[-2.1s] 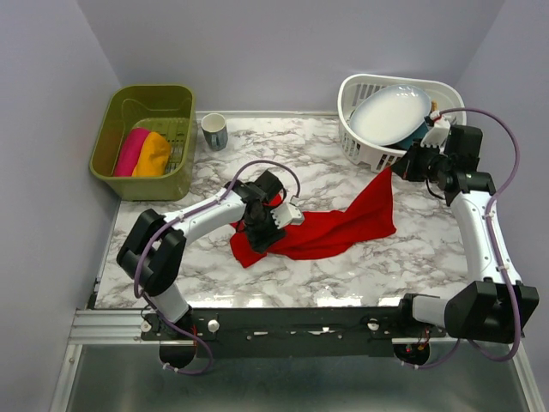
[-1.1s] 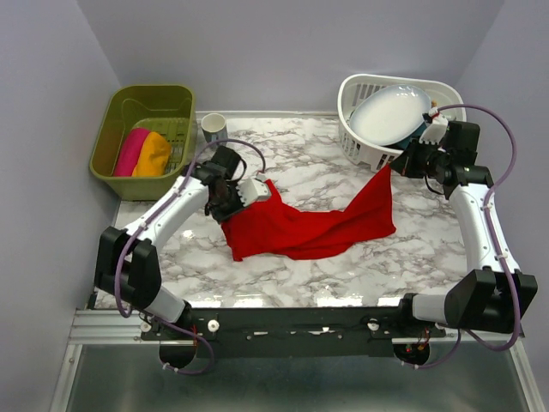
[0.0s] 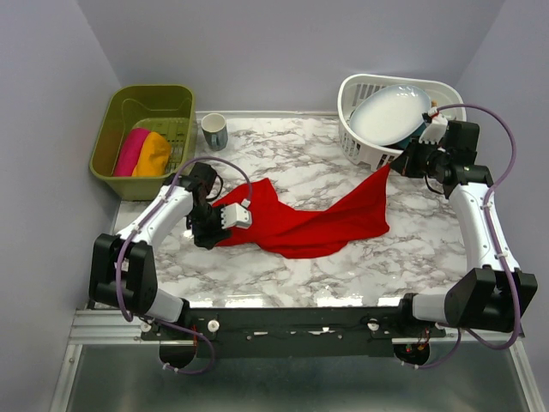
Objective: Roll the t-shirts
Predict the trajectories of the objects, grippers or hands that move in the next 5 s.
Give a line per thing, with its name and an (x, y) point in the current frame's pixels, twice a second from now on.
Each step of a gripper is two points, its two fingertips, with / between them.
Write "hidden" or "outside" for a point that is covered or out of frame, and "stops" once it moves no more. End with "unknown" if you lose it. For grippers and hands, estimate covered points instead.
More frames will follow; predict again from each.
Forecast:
red t-shirt: (300, 220) (300, 220) (300, 220) (305, 218) (305, 191) (307, 164) (312, 190) (317, 224) (318, 239) (303, 165) (331, 198)
robot's left gripper: (212, 234)/(212, 248) (215, 239)/(216, 254) (213, 238)/(214, 248) (208, 239)/(208, 239) (196, 155)/(196, 155) (159, 107)/(159, 107) (110, 127)/(110, 127) (34, 168)/(34, 168) (136, 125)/(136, 125) (142, 81)/(142, 81) (78, 155)/(78, 155)
robot's right gripper: (391, 165)/(391, 165) (392, 164)/(392, 164) (391, 163)/(391, 163) (394, 156)/(394, 156) (439, 116)/(439, 116) (502, 83)/(502, 83) outside outside outside outside outside

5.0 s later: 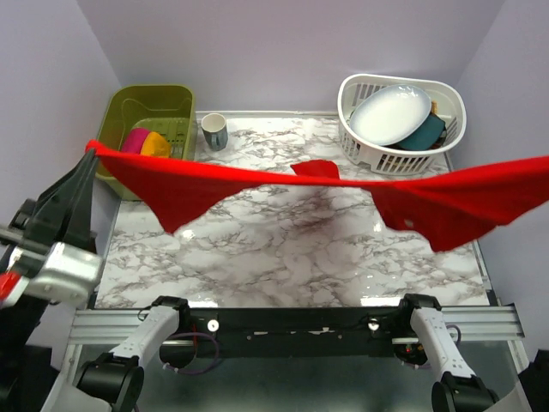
red t-shirt: (335, 191) (289, 297) (305, 273) (300, 280) (298, 275) (288, 256) (292, 227) (292, 231) (293, 239) (294, 243) (294, 245)
robot's left gripper: (97, 145)/(97, 145) (26, 150)/(26, 150) (199, 145)/(199, 145) (218, 194)/(218, 194) (206, 175)/(206, 175) (194, 167)/(194, 167) (191, 156)/(191, 156) (191, 164)/(191, 164) (194, 182)/(194, 182) (196, 192)/(196, 192) (196, 197)/(196, 197)
robot's right gripper: outside outside (445, 112)/(445, 112) (370, 177)/(370, 177) (361, 149)/(361, 149) (348, 117)/(348, 117) (358, 100)/(358, 100) (365, 120)/(365, 120) (373, 158)/(373, 158) (376, 180)/(376, 180) (376, 197)/(376, 197)

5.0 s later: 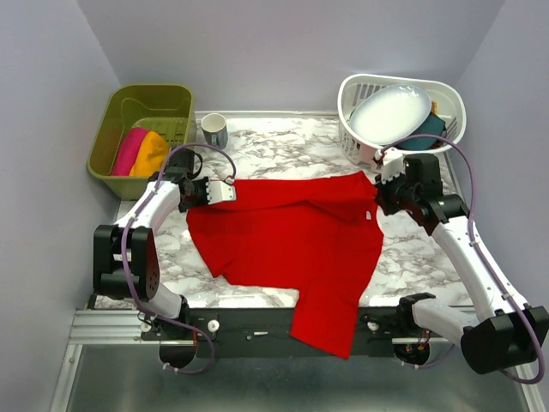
robot's left gripper: (196, 201)/(196, 201) (195, 212)/(195, 212) (196, 215)/(196, 216) (204, 187)/(205, 189) (202, 203)/(202, 203) (196, 217)/(196, 217) (206, 206)/(206, 207) (208, 202)/(209, 204) (202, 205)/(202, 207) (192, 205)/(193, 206) (193, 203)/(193, 204)
robot's right gripper: (376, 199)/(376, 199) (373, 217)/(373, 217) (367, 219)/(373, 216) (361, 195)/(367, 190) (361, 193)/(365, 188) (367, 200)/(369, 195) (372, 196)/(375, 191) (364, 175)/(367, 170) (355, 173)/(357, 169) (357, 182)/(357, 179) (374, 184)/(375, 180)

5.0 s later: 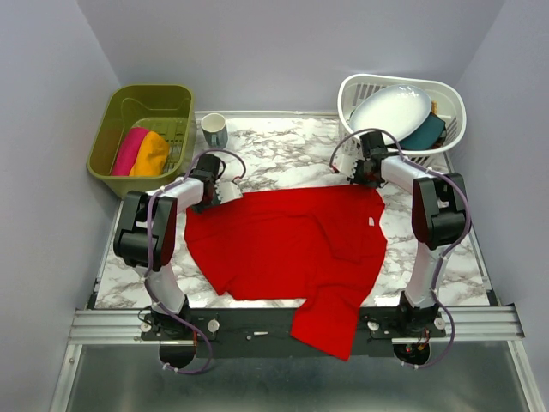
red t-shirt: (294, 253) (306, 250) stops
robot's left gripper: (192, 204)/(193, 205) (194, 198)/(194, 199) (206, 203)/(207, 204) (208, 221)/(208, 221) (204, 217)/(204, 218) (243, 201)/(244, 203) (251, 205)/(253, 207) (265, 191)/(270, 193) (316, 207)/(321, 206) (335, 222)/(339, 221) (312, 219)/(322, 215)
robot's right gripper: (371, 184)/(371, 180) (386, 182)/(387, 179) (384, 191)/(386, 186) (381, 196)/(383, 191) (378, 197)/(381, 189) (348, 241)/(347, 226) (332, 247)/(330, 239) (341, 242)/(340, 238) (353, 221)/(353, 217) (357, 217)/(358, 213) (350, 229)/(350, 226)

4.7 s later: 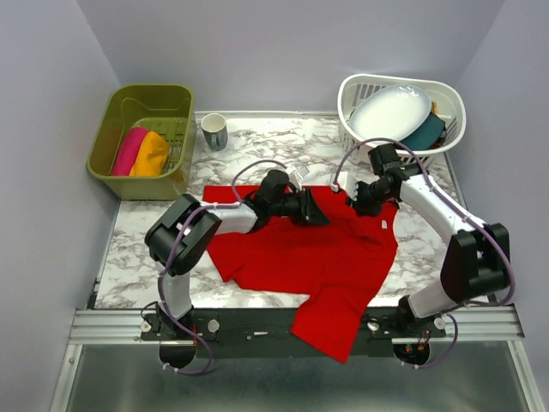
robot's left gripper: (326, 222)/(329, 220) (312, 219)/(322, 215) (317, 224)/(327, 218) (339, 230)/(347, 225) (327, 229)/(335, 224) (327, 228)/(336, 223) (328, 229)/(337, 225) (336, 230)/(344, 225) (338, 231)/(346, 225) (342, 231)/(351, 219) (345, 239)/(350, 229)
robot's right gripper: (356, 215)/(357, 212) (349, 233)/(349, 230) (354, 230)/(354, 228) (357, 226)/(357, 224) (363, 227)/(365, 215) (365, 238)/(362, 226) (362, 229)/(360, 220) (358, 210)/(358, 210) (357, 217)/(357, 217) (357, 224)/(357, 224) (356, 226)/(356, 226)

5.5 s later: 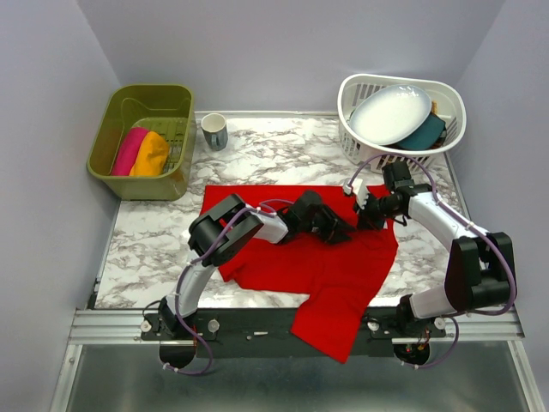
robot's left gripper: (351, 236)/(355, 229) (355, 231)/(355, 231) (326, 216)/(326, 216) (344, 231)/(348, 226) (348, 233)/(351, 227) (349, 233)/(349, 231) (334, 223)/(334, 223) (328, 227)/(328, 227) (322, 236)/(322, 236) (325, 232)/(325, 232) (324, 232)/(324, 232)
robot's right gripper: (356, 227)/(356, 227) (356, 228)/(356, 228) (356, 225)/(356, 225) (353, 225)/(353, 225) (351, 225)/(351, 225) (350, 225)/(350, 225) (350, 225)/(356, 221) (362, 252)/(366, 241) (355, 260)/(355, 249) (348, 258)/(347, 250) (346, 258)/(345, 253)

